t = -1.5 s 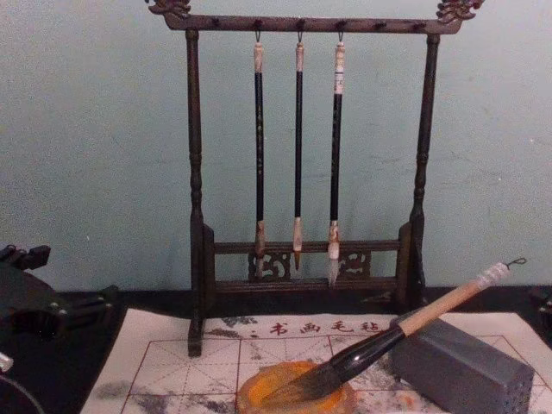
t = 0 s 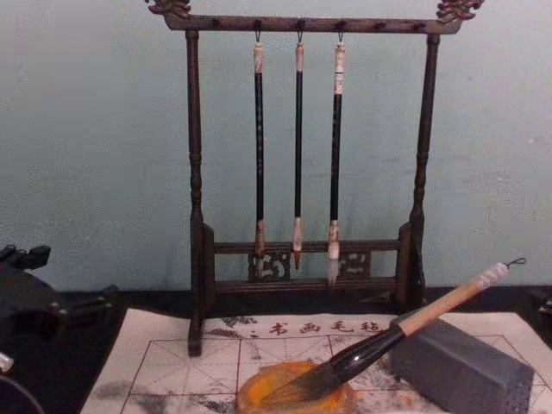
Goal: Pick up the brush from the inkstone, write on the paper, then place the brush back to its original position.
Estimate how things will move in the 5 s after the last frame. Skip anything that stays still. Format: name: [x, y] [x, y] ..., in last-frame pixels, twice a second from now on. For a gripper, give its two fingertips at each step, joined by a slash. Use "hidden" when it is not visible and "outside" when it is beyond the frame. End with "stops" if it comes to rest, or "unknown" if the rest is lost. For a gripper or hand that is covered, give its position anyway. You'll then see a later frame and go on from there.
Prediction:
right gripper: [550, 263]/[532, 298] [545, 270]/[537, 312] [537, 277]/[542, 326] [508, 269]/[535, 322] [498, 250]/[524, 306] [479, 252]/[503, 307] [461, 254]/[483, 307] [455, 250]/[477, 306] [449, 251]/[471, 304] stops

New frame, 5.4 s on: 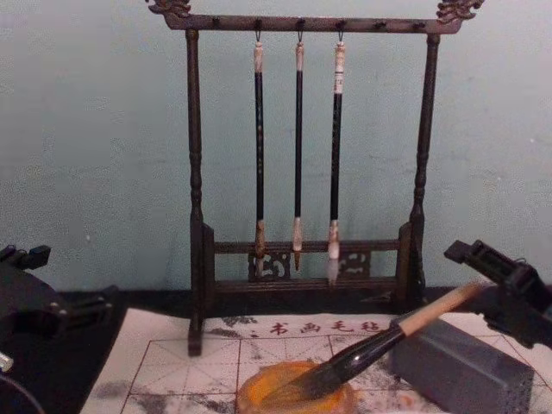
large calligraphy brush with wooden handle: [386, 337] [386, 337] [386, 337] [386, 336] [392, 329] [400, 317] [409, 306] [416, 314] [422, 321] [428, 329] [442, 342]
right gripper: [448, 251]/[470, 304] [451, 260]/[467, 298] [454, 265]/[467, 295] [456, 269]/[467, 291] [463, 261]/[473, 281] [474, 246]/[484, 266] [485, 230]/[495, 252] [492, 232]/[502, 254] [499, 235]/[509, 257] [505, 238]/[515, 261] [516, 246]/[526, 269]

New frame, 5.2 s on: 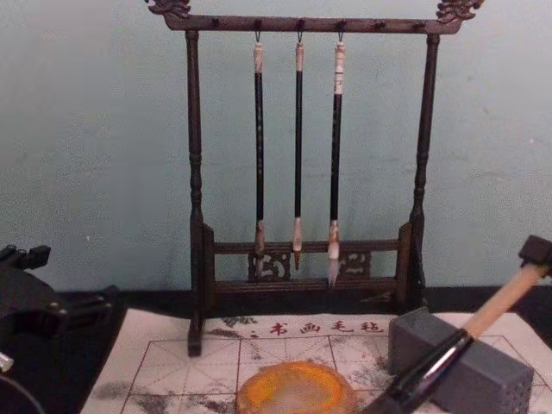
large calligraphy brush with wooden handle: [450, 348] [478, 363] [491, 369] [496, 371] [503, 370] [511, 366] [516, 363] [516, 361] [515, 355] [514, 346] [510, 339]
right gripper: [524, 248]/[534, 272] [546, 259]/[550, 282] [550, 262]/[550, 285] [550, 263]/[550, 287] [550, 262]/[550, 286] [550, 258]/[550, 282] [550, 255]/[550, 279] [550, 253]/[550, 277] [550, 247]/[550, 271] [550, 237]/[550, 261] [550, 230]/[550, 254]

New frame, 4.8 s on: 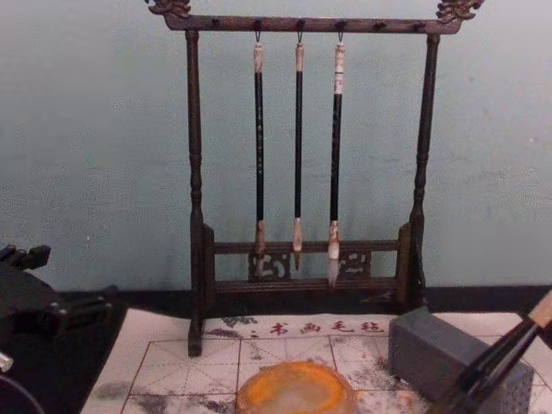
large calligraphy brush with wooden handle: [512, 342] [506, 335] [489, 323] [465, 314] [436, 306] [405, 297] [385, 297] [384, 312] [387, 322] [389, 330] [386, 336]
right gripper: [550, 233]/[550, 257] [550, 225]/[550, 249] [550, 214]/[550, 238] [536, 205]/[539, 230] [510, 198]/[517, 222] [479, 197]/[488, 220] [455, 214]/[466, 236] [452, 234]/[462, 255] [456, 245]/[466, 266] [459, 256]/[468, 277] [456, 266]/[466, 286]

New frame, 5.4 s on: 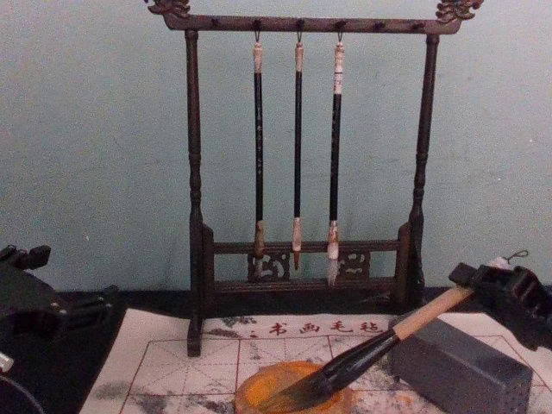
right gripper: [454, 273]/[464, 293] [457, 283]/[467, 302] [459, 287]/[469, 306] [457, 286]/[470, 309] [452, 279]/[470, 315] [447, 269]/[471, 321] [456, 263]/[480, 314] [515, 257]/[527, 308] [547, 265]/[542, 310] [550, 272]/[538, 312] [550, 272]/[536, 312]

